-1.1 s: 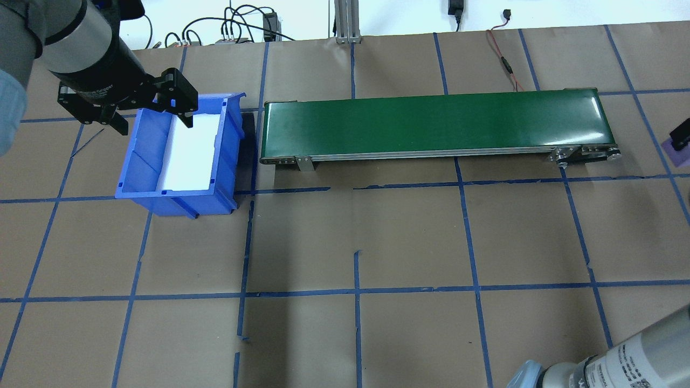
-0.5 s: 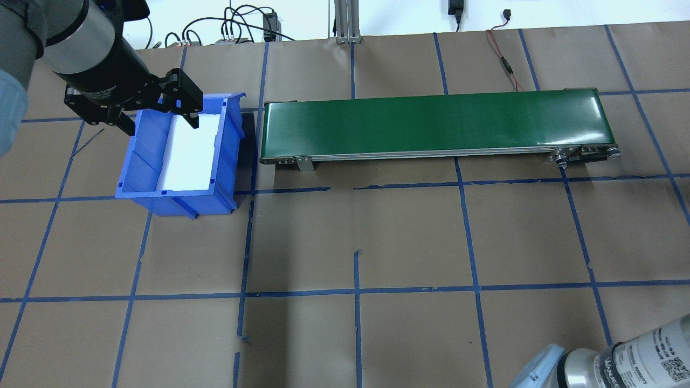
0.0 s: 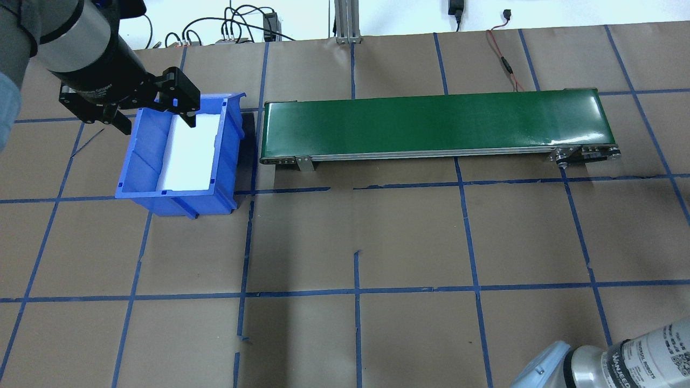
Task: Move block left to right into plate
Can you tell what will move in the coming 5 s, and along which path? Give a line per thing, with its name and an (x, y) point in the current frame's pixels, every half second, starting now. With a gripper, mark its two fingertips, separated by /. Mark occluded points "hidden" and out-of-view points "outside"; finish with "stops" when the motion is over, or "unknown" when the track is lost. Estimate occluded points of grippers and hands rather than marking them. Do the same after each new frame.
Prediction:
robot's right gripper: outside outside outside outside (651, 121)/outside (545, 114)/(608, 121) (469, 113)/(530, 125) (464, 100)/(525, 113) (470, 90)/(531, 98) (470, 99)/(531, 107) (470, 99)/(531, 106)

